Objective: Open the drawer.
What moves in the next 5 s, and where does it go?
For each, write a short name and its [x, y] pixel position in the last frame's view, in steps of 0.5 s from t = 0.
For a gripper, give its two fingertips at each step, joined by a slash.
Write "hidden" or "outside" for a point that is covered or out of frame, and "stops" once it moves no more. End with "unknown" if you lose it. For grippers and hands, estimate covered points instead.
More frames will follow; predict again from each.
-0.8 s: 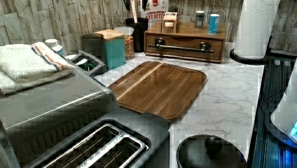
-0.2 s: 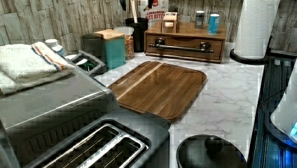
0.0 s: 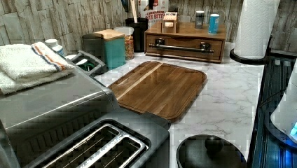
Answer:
black robot gripper: [127, 13]/[126, 9] [137, 18]/[137, 15] [148, 25]/[149, 21] [163, 32]/[165, 28] [167, 36]/[169, 32] [170, 43]/[172, 39] [175, 52]/[176, 48] [176, 55]/[177, 50] [175, 57]/[177, 52] [174, 59]/[176, 54] [172, 61]/[175, 55]

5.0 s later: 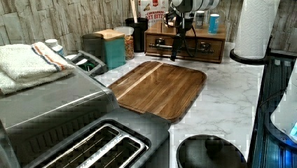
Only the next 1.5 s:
wooden drawer with metal handle: [184, 47] [184, 48] [182, 50] [178, 55]
black robot gripper: [172, 61]/[175, 55] [173, 62]/[175, 56] [170, 65]/[173, 59] [163, 75]/[166, 68]

